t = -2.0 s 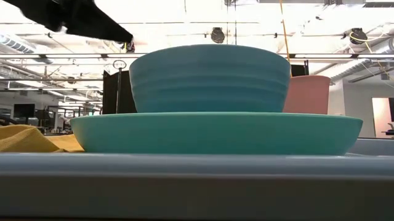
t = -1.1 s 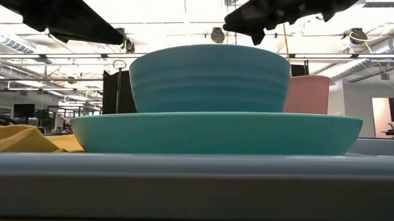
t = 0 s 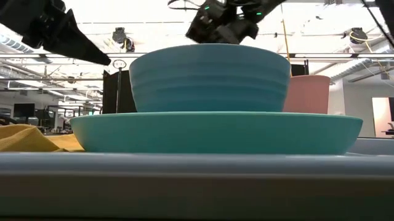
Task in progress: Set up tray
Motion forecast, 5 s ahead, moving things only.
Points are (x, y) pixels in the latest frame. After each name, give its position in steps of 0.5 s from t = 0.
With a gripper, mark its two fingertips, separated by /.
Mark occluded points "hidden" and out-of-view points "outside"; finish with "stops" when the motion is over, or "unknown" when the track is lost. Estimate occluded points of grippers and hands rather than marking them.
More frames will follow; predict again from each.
robot's left gripper: (111, 63)/(111, 63) (106, 64)/(106, 64) (103, 63)/(103, 63) (103, 63)/(103, 63) (103, 63)/(103, 63) (103, 63)/(103, 63) (103, 63)/(103, 63) (103, 64)/(103, 64) (102, 64)/(102, 64) (101, 67)/(101, 67) (95, 66)/(95, 65)
robot's right gripper: (188, 83)/(185, 85) (174, 110)/(173, 111) (165, 117)/(164, 117) (160, 130)/(159, 131) (162, 144)/(162, 144) (164, 147)/(163, 146) (163, 148)/(163, 147) (160, 148)/(160, 148) (160, 136)/(160, 136) (160, 118)/(160, 118) (171, 83)/(171, 83)

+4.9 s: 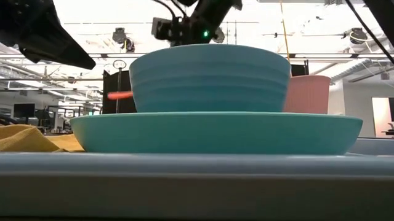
fork with orange handle: (151, 92) (155, 75) (160, 57) (163, 43) (159, 43) (155, 43) (151, 41) (148, 36) (139, 33) (129, 31) (96, 21)
robot's left gripper: (96, 67)/(96, 66) (96, 55)/(96, 53) (101, 61)/(101, 58) (104, 69)/(99, 60) (115, 60)/(109, 45) (118, 56)/(113, 43) (116, 54)/(115, 52) (119, 51)/(119, 51) (118, 57)/(118, 57) (104, 58)/(104, 58) (61, 29)/(61, 28)
robot's right gripper: (167, 90)/(167, 90) (180, 54)/(180, 54) (185, 41)/(185, 41) (188, 49)/(187, 49) (178, 44)/(178, 44) (177, 45)/(177, 45) (176, 43)/(176, 43) (170, 38)/(166, 32) (165, 29)/(157, 11) (177, 27)/(173, 8) (190, 20)/(188, 5)

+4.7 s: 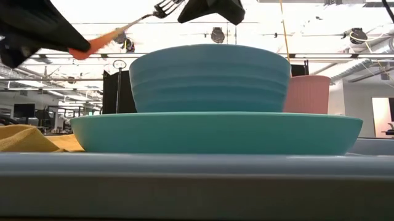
fork with orange handle: (125, 31) (82, 17) (62, 27) (52, 73) (50, 86) (50, 101) (52, 106) (52, 112) (52, 130) stops
robot's left gripper: (88, 48)/(88, 47) (50, 26)/(50, 26) (7, 25)/(7, 24) outside outside outside (3, 103)/(3, 103) outside outside outside outside
robot's right gripper: (180, 25)/(177, 8) (192, 16)/(191, 2) (204, 29)/(203, 14) (213, 15)/(216, 2) (221, 20)/(224, 6) (221, 17)/(225, 2) (222, 19)/(225, 4) (232, 26)/(235, 10) stops

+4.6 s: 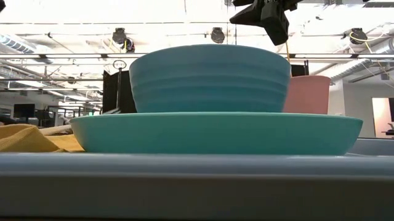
fork with orange handle: (54, 130) (54, 131) (55, 136) (58, 142) stops
robot's left gripper: outside outside outside outside (6, 63)/(6, 46) (26, 29)/(23, 12) (29, 24)/(24, 7) (39, 34)/(37, 19) (54, 58)/(56, 46) (28, 66)/(35, 55) outside
robot's right gripper: (231, 24)/(236, 8) (232, 24)/(236, 8) (232, 24)/(236, 8) (231, 24)/(235, 8) outside outside outside (166, 13)/(166, 19) outside outside outside

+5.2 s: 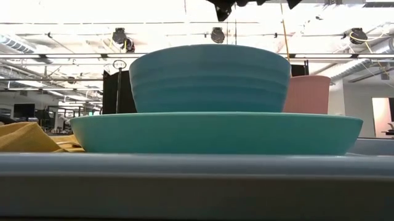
spoon with orange handle: hidden hidden hidden hidden hidden hidden hidden hidden hidden (48, 62) (51, 77)
robot's left gripper: outside outside outside outside outside outside outside outside outside (53, 61)/(53, 60) (94, 69)/(95, 69)

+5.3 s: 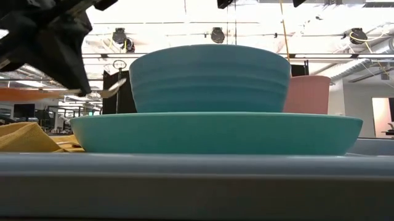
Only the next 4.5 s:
spoon with orange handle: (54, 94) (55, 112) (60, 117) (58, 126) (55, 135) (53, 145) (52, 146) (52, 146) (55, 147) (60, 147)
robot's left gripper: (87, 96)/(88, 95) (88, 115)/(89, 115) (92, 118)/(93, 118) (87, 137)/(88, 137) (75, 144)/(76, 143) (67, 148)/(69, 147) (57, 150)/(58, 150) (49, 151)/(52, 150) (63, 148)/(65, 147) (70, 145)/(81, 139)

